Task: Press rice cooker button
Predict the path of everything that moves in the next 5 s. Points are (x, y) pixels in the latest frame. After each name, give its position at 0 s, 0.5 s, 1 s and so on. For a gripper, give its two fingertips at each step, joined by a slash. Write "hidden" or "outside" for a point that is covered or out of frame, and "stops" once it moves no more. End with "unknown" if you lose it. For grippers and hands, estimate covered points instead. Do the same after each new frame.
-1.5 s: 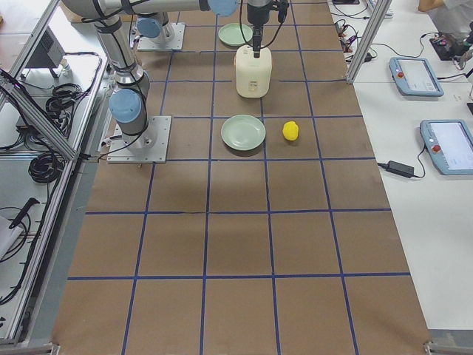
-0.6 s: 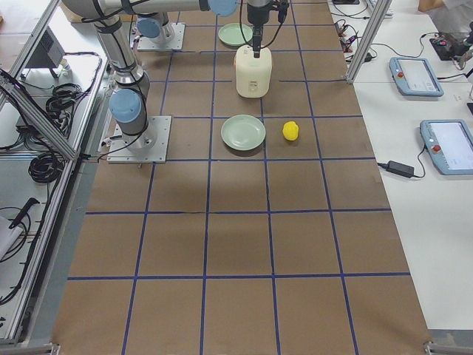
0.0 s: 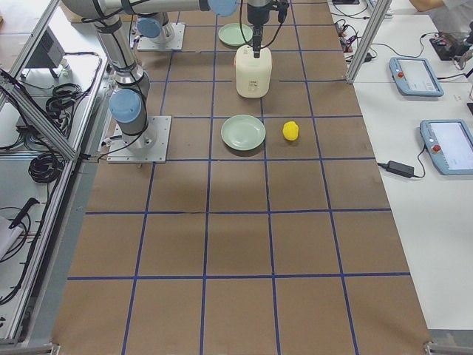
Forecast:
robot's right gripper: (258, 43)/(257, 58) (258, 43)/(257, 58) (258, 43)/(257, 58) (259, 43)/(257, 58) (259, 43)/(257, 58) (258, 43)/(257, 58) (258, 43)/(257, 58) (258, 44)/(257, 58) (258, 46)/(257, 54) (254, 41)/(254, 42) (257, 47)/(257, 47)

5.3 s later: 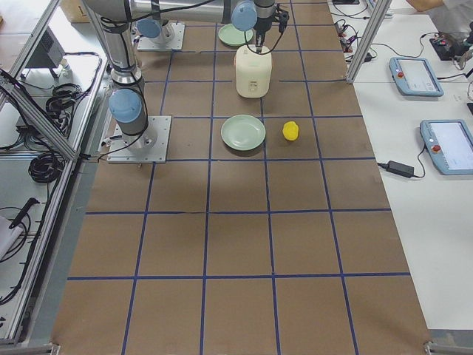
robot's right gripper: (258, 53)/(258, 53) (259, 59)/(259, 60) (259, 61)/(259, 61) (260, 62)/(260, 62) (259, 63)/(259, 63) (259, 63)/(259, 63) (257, 65)/(257, 65) (257, 65)/(257, 66) (257, 64)/(257, 65) (258, 60)/(258, 61) (261, 53)/(260, 54)

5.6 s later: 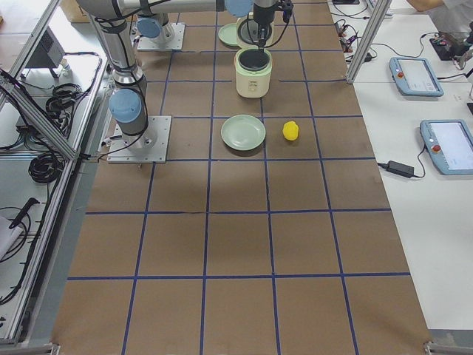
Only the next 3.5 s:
robot's right gripper: (261, 49)/(261, 54) (260, 43)/(261, 51) (258, 42)/(261, 54) (262, 46)/(265, 60) stops

